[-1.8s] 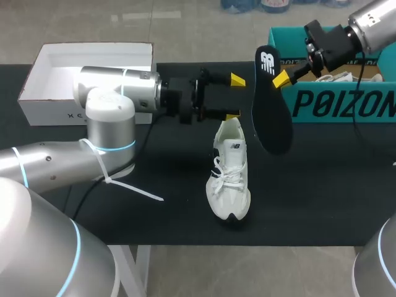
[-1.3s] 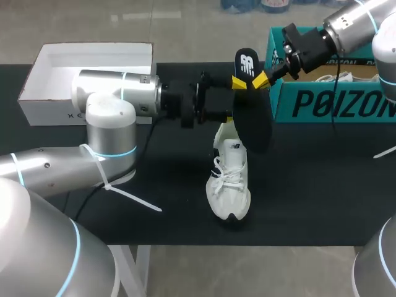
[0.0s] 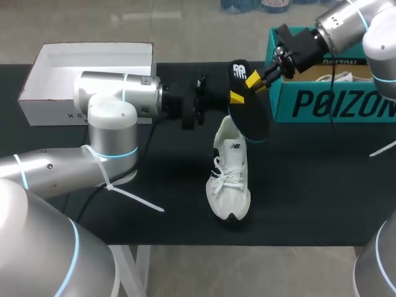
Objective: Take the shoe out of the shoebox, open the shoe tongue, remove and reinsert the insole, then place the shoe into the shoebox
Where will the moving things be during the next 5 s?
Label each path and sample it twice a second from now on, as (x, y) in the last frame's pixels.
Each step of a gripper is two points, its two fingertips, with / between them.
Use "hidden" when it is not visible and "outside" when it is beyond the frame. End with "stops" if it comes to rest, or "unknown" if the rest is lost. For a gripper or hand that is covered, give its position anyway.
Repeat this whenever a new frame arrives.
black and blue insole: (247, 103) (240, 106) (234, 107) (232, 109) (232, 110) (232, 110) (232, 110) (232, 108) (231, 106) (226, 101) (221, 96)
robot's left gripper: (243, 102)/(243, 104) (237, 106)/(237, 107) (228, 103)/(228, 105) (229, 108)/(228, 109) (228, 107)/(228, 109) (228, 108)/(228, 109) (228, 108)/(228, 109) (229, 108)/(228, 109) (227, 102)/(227, 103) (219, 102)/(219, 103) (217, 103)/(217, 105)
robot's right gripper: (247, 85)/(250, 89) (265, 81)/(271, 84) (278, 86)/(283, 77) (268, 90)/(283, 72) (261, 89)/(277, 69) stops

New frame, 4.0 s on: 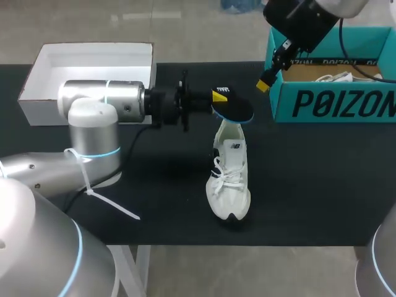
black and blue insole: (231, 106) (226, 101) (221, 96) (216, 92) (213, 85) (213, 84) (216, 81) (216, 79) (216, 79) (218, 82) (218, 77)
robot's left gripper: (227, 102)/(227, 103) (219, 102)/(219, 103) (217, 103)/(217, 105) (214, 94)/(214, 95) (213, 92)/(213, 93) (211, 89)/(212, 90) (214, 82)/(215, 83) (214, 82)/(215, 83) (214, 82)/(214, 83) (215, 85)/(215, 86) (215, 73)/(215, 73)
robot's right gripper: (261, 89)/(278, 69) (261, 89)/(277, 69) (261, 89)/(277, 69) (261, 89)/(277, 69) (261, 89)/(277, 69) (261, 89)/(277, 69) (261, 89)/(277, 69) (261, 89)/(277, 69) (285, 75)/(304, 55) (290, 77)/(310, 57) (290, 77)/(310, 57)

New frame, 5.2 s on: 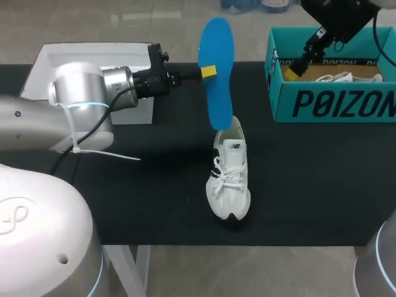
robot's left gripper: (215, 70)/(215, 70) (222, 69)/(222, 68) (220, 68)/(220, 67) (221, 68)/(221, 68) (221, 68)/(221, 68) (221, 68)/(221, 68) (221, 75)/(222, 75) (211, 72)/(211, 73) (209, 73)/(210, 74) (209, 73)/(209, 74) (210, 83)/(211, 84)
robot's right gripper: (290, 77)/(310, 57) (290, 77)/(310, 57) (290, 77)/(310, 57) (281, 69)/(304, 49) stops

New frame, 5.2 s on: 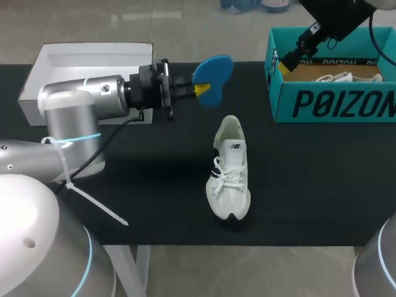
black and blue insole: (213, 79) (211, 74) (211, 75) (217, 92) (209, 105) (209, 108) (206, 114) (201, 108) (200, 94) (203, 85) (203, 85)
robot's left gripper: (209, 83)/(209, 84) (206, 77)/(206, 79) (206, 78)/(206, 79) (211, 90)/(211, 92) (205, 102)/(205, 103) (204, 104)/(204, 105) (206, 106)/(205, 107) (195, 113)/(195, 113) (196, 93)/(196, 93) (200, 88)/(200, 89) (200, 88)/(200, 89)

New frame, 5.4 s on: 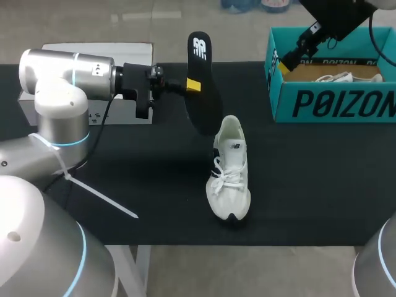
robot's left gripper: (200, 88)/(200, 89) (200, 88)/(200, 89) (200, 88)/(200, 89) (200, 88)/(200, 89) (200, 88)/(200, 89) (200, 88)/(200, 89) (200, 88)/(200, 89) (200, 88)/(200, 89) (200, 88)/(200, 89) (201, 85)/(198, 92) (194, 82)/(187, 99)
robot's right gripper: (282, 71)/(305, 50) (296, 70)/(310, 61) (279, 78)/(286, 75) (255, 84)/(259, 82) (231, 85)/(232, 84) (217, 83)/(217, 83) (209, 84)/(208, 83) (206, 89)/(206, 89) (206, 90)/(206, 90) (204, 89)/(204, 89) (211, 90)/(211, 90)

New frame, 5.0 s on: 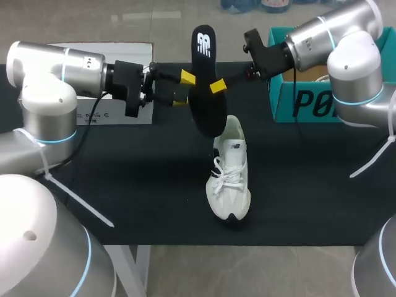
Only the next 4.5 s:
black and blue insole: (207, 83) (210, 83) (213, 84) (215, 84) (215, 84) (215, 84) (215, 84) (215, 84) (215, 84) (226, 80)
robot's left gripper: (194, 82)/(187, 99) (170, 93)/(162, 120) (168, 95)/(160, 122) (168, 95)/(160, 122) (165, 94)/(159, 122) (163, 85)/(155, 119) (161, 94)/(149, 125) (152, 103)/(138, 134) (149, 106)/(135, 137) (149, 106)/(135, 137)
robot's right gripper: (211, 90)/(211, 90) (219, 91)/(219, 91) (220, 91)/(220, 91) (220, 91)/(220, 91) (220, 91)/(220, 91) (220, 91)/(220, 91) (220, 91)/(220, 91) (220, 91)/(220, 91) (220, 91)/(220, 91) (234, 87)/(234, 87)

